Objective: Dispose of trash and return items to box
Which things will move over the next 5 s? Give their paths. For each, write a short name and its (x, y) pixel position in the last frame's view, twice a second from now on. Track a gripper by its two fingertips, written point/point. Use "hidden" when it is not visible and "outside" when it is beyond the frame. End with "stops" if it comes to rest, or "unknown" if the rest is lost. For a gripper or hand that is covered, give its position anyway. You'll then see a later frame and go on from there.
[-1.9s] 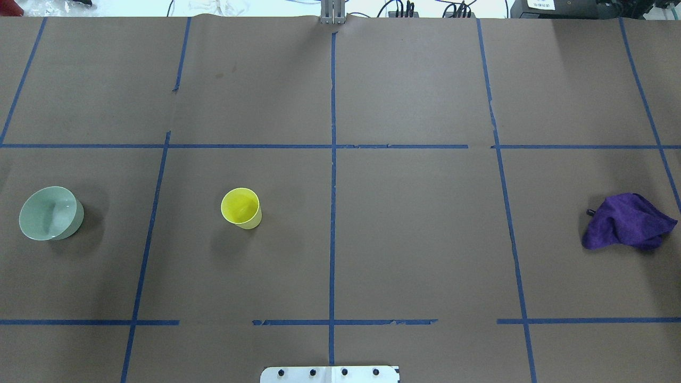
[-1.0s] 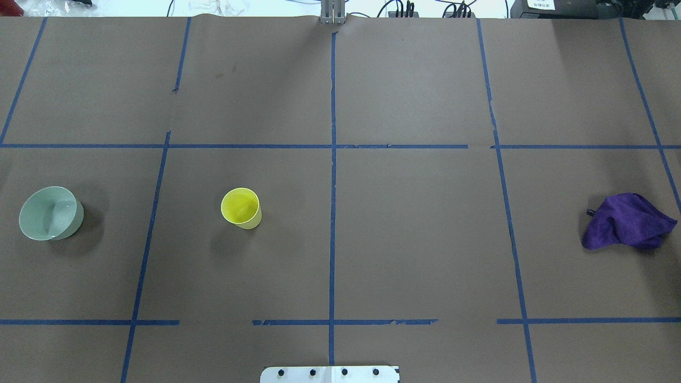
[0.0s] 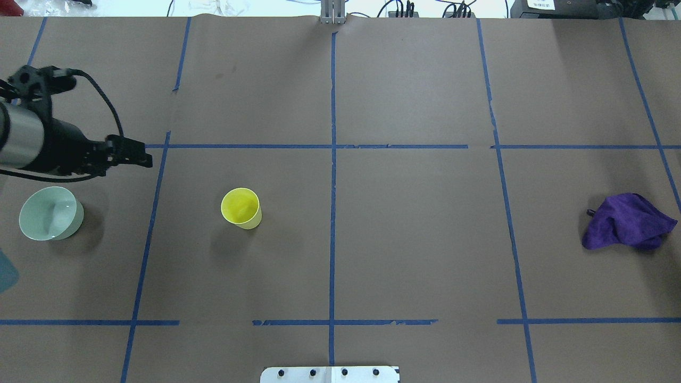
yellow cup: (242, 209) (242, 209) (242, 209) (242, 209) (237, 198) (202, 153) hidden hidden hidden hidden hidden
purple cloth: (629, 221) (629, 221) (629, 221) (629, 221) (629, 221) (629, 221) (629, 222) (630, 223) (628, 217) (624, 201) (645, 169)
robot's left gripper: (109, 169)/(152, 162) (177, 187)/(219, 179) (196, 204)/(236, 196) (209, 212)/(240, 207) (226, 205)/(227, 205) (183, 155)/(184, 155) (124, 104)/(125, 104) (6, 37)/(8, 38) outside outside outside
robot's right gripper: outside outside outside outside (639, 169)/outside (612, 190)/(655, 189) (592, 215)/(633, 214) (604, 221)/(620, 220) (624, 222)/(627, 222) (659, 190)/(662, 190) outside

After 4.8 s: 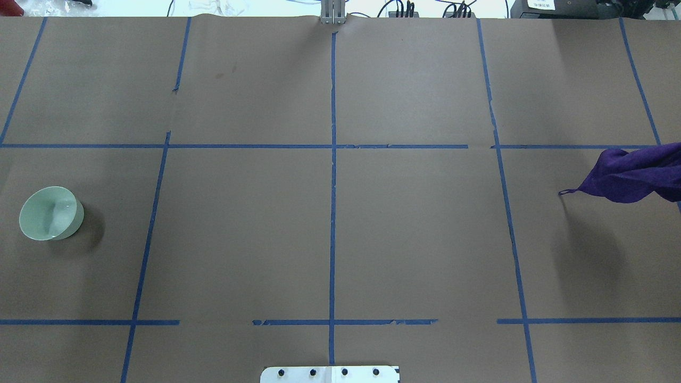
purple cloth: (636, 174) (655, 163) (672, 156) (669, 186) hidden hidden hidden hidden hidden hidden hidden
robot's left gripper: outside outside outside outside outside outside outside outside/(13, 192) outside/(33, 216) (30, 220)/(49, 219) (46, 228)/(47, 228)

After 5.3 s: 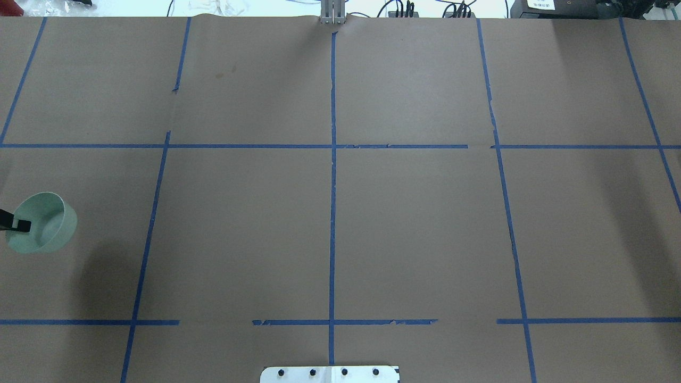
pale green bowl: (41, 222) (32, 206) hidden hidden hidden hidden hidden hidden hidden hidden hidden
robot's left gripper: (31, 227)/(32, 227) (21, 212)/(22, 212) outside outside outside outside outside outside outside outside outside

